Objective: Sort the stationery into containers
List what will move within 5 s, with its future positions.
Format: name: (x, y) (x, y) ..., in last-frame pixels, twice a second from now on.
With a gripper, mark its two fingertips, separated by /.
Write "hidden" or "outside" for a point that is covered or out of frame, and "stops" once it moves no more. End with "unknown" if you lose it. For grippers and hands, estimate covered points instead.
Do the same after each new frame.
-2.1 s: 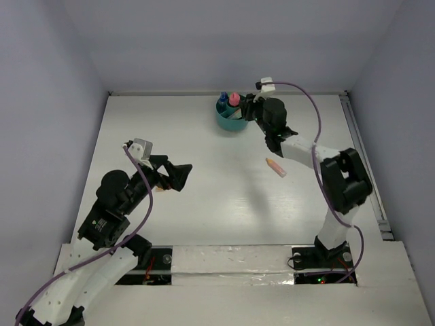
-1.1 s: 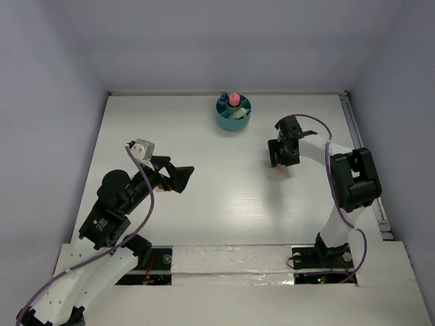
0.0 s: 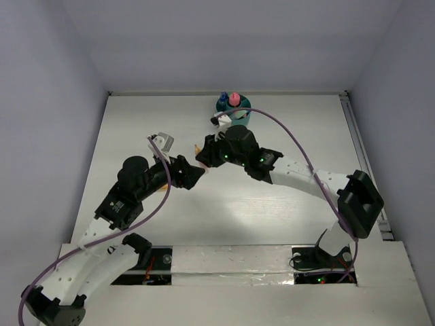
orange highlighter: (201, 158) (189, 150) (186, 151) (184, 151) (169, 147) (154, 141) stops
robot's left gripper: (189, 162)/(203, 168) (183, 161)/(194, 163) (183, 160)/(189, 161) (187, 161)/(189, 162) (168, 152)/(170, 152) (159, 150)/(160, 150) stops
robot's right gripper: (198, 154)/(203, 152) (186, 145)/(190, 143) (182, 150)/(186, 149) (182, 151)/(186, 150) (197, 150)/(200, 148) (180, 186)/(183, 184) (162, 194)/(173, 190) (158, 193)/(168, 190) (153, 202)/(163, 199) (152, 190)/(163, 187) (152, 183)/(164, 178)

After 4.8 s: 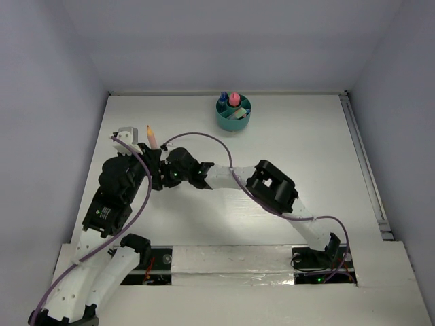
orange highlighter: (152, 139) (152, 139) (153, 139) (164, 140) (190, 149) (198, 155) (201, 155) (202, 155) (202, 154) (203, 153) (206, 155)
orange highlighter cap: hidden hidden hidden (191, 172) (210, 128) (206, 124) (201, 127) (198, 130) (198, 132) (201, 135) (207, 137)
robot's left gripper: (157, 148)/(158, 148) (157, 148)/(158, 148) (157, 148)/(159, 148) (168, 149)/(170, 149) (198, 160)/(198, 161) (203, 165)/(204, 166) (206, 164)/(206, 165) stops
robot's right gripper: (150, 185)/(162, 181) (151, 180)/(163, 175) (156, 177)/(158, 177) (188, 174)/(191, 173) (211, 120)/(213, 119) (206, 118)/(206, 117) (203, 119)/(202, 118) (198, 124)/(198, 123) (198, 127)/(197, 125) (198, 132)/(197, 131) (203, 134)/(202, 133)

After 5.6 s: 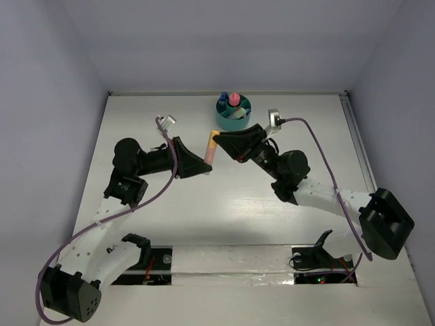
orange highlighter: (210, 156) (211, 160) (206, 165) (203, 156) (206, 162) (214, 138) (223, 115) (229, 101) (230, 105) (231, 111) (232, 114)
orange highlighter cap: (213, 139) (217, 143) (210, 150) (204, 141) (209, 146) (217, 124) (225, 101) hidden hidden hidden (235, 112)
robot's left gripper: (211, 164)/(211, 165) (211, 167)/(211, 168) (206, 174)/(206, 175) (204, 166)/(204, 166) (207, 171)/(207, 172) (202, 166)/(209, 173) (176, 156)/(194, 164) (169, 156)/(189, 163) stops
robot's right gripper: (212, 141)/(212, 139) (214, 146)/(215, 144) (206, 154)/(210, 150) (206, 166)/(214, 157) (196, 151)/(200, 143) (198, 143)/(199, 142) (223, 92)/(227, 91) (226, 86)/(230, 85) (225, 90)/(230, 89) (222, 98)/(232, 96) (220, 94)/(240, 89)

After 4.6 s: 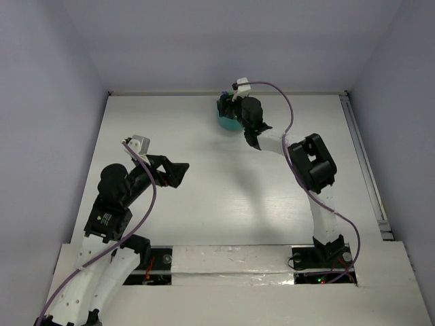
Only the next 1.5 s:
robot's left gripper: (167, 156)/(188, 162) (165, 155)/(186, 161) (157, 143)/(179, 148) (148, 144)/(169, 152)
robot's right gripper: (219, 99)/(234, 95) (222, 87)/(243, 81) (251, 109)/(269, 100) (307, 130)/(325, 121)

